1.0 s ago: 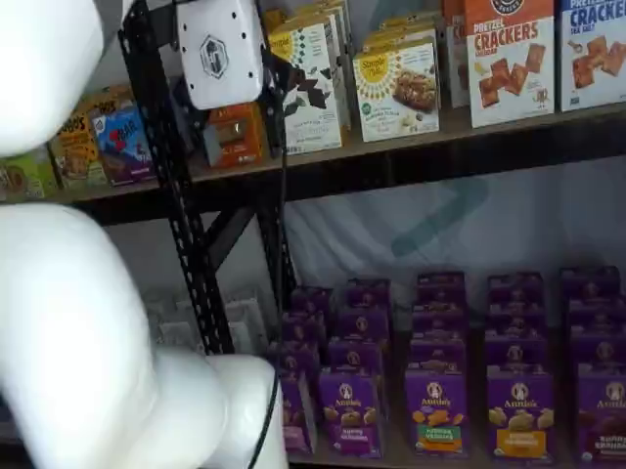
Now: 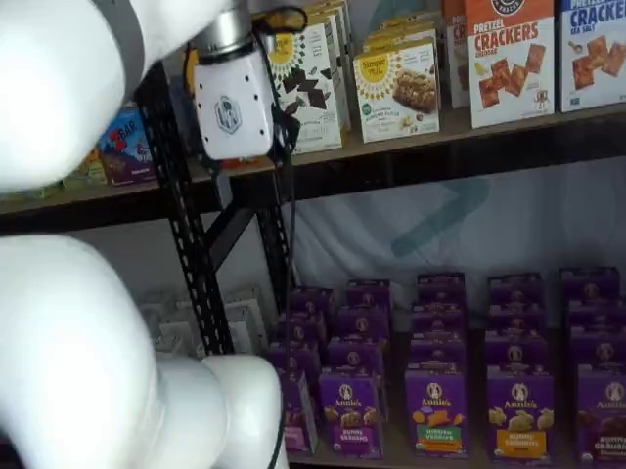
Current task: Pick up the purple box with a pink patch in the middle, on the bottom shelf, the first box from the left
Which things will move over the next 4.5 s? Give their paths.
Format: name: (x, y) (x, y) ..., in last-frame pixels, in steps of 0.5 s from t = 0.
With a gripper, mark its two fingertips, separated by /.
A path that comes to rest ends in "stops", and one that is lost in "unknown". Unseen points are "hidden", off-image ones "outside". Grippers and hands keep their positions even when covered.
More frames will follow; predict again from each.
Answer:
gripper: (227, 197)/(280, 194) (244, 258)/(293, 258) (252, 297)/(298, 298) (264, 336)/(307, 335) (274, 367)/(315, 365) (273, 388)/(312, 388) (273, 399)/(311, 399) (273, 398)/(309, 399) (274, 399)/(308, 399) (274, 386)/(307, 387)

